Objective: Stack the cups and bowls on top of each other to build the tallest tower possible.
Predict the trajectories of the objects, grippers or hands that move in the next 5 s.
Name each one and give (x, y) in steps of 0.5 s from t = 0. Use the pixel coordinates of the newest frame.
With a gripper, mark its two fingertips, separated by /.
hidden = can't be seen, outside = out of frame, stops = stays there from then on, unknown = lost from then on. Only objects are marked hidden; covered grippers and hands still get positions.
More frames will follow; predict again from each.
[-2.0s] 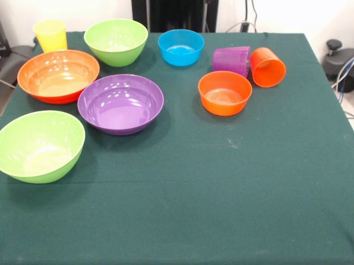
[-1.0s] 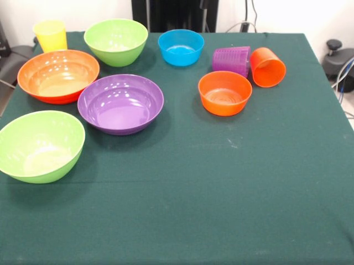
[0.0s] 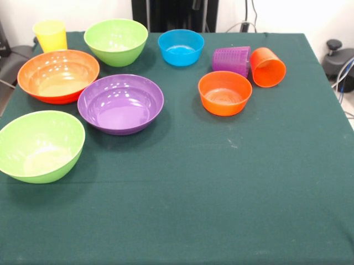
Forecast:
black two-finger gripper: (195, 9)/(185, 0) (182, 3)/(174, 0) outside outside outside outside (179, 4)/(169, 0) (179, 9)/(168, 1) (178, 13)/(166, 3) (176, 17)/(164, 7) (172, 22)/(161, 11)

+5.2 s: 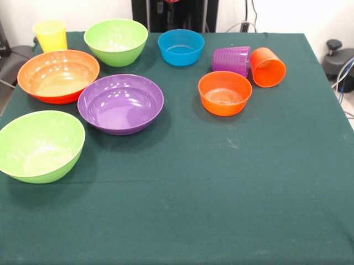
black two-finger gripper: (170, 23)/(160, 13) (160, 26)/(152, 16) (153, 27)/(145, 17) (150, 27)/(141, 17) (149, 28)/(141, 18) (149, 27)/(141, 17) (147, 26)/(139, 16) (141, 26)/(135, 17) (139, 27)/(134, 18) (138, 26)/(133, 17) (139, 22)/(134, 13)

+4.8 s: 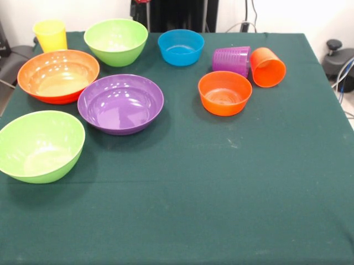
black two-finger gripper: (138, 24)/(133, 15) (140, 18)/(135, 9) (148, 14)/(142, 4) (153, 17)/(145, 7) (157, 22)/(151, 12) (167, 23)/(159, 12) (177, 17)/(167, 6) (190, 13)/(179, 3) (200, 11)/(190, 3) (200, 10)/(190, 1) (195, 9)/(186, 1)

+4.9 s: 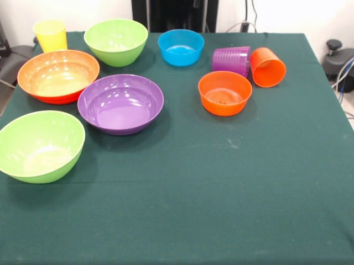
black two-finger gripper: (196, 8)/(187, 1) (189, 10)/(180, 4) (175, 12)/(169, 5) (160, 10)/(155, 2) (145, 5)/(141, 0) outside (131, 3)/(128, 0) (134, 5)/(131, 0) (137, 6)/(134, 0) stops

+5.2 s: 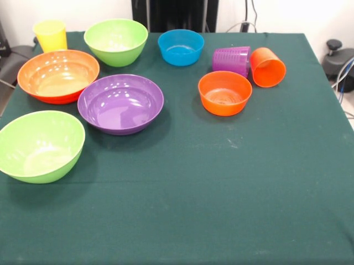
black two-finger gripper: (137, 8)/(133, 0) (137, 13)/(129, 3) (140, 21)/(131, 9) (145, 25)/(135, 14) (151, 29)/(140, 18) (156, 33)/(144, 22) (160, 35)/(147, 25) (160, 36)/(147, 26) (159, 35)/(146, 26) (160, 35)/(147, 25) (162, 34)/(148, 25)

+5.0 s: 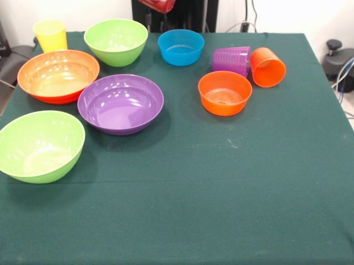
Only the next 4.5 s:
small blue bowl: (181, 47) (181, 47) (181, 47) (181, 47) (181, 47) (181, 47) (181, 49) (182, 52) (184, 57) (184, 60)
black two-finger gripper: (162, 34)/(148, 25) (163, 34)/(149, 25) (164, 33)/(150, 24) (160, 28)/(147, 19) (157, 29)/(144, 19) (158, 32)/(145, 23) (171, 38)/(157, 30) (174, 41)/(159, 33) (170, 44)/(156, 34) (166, 44)/(153, 34)

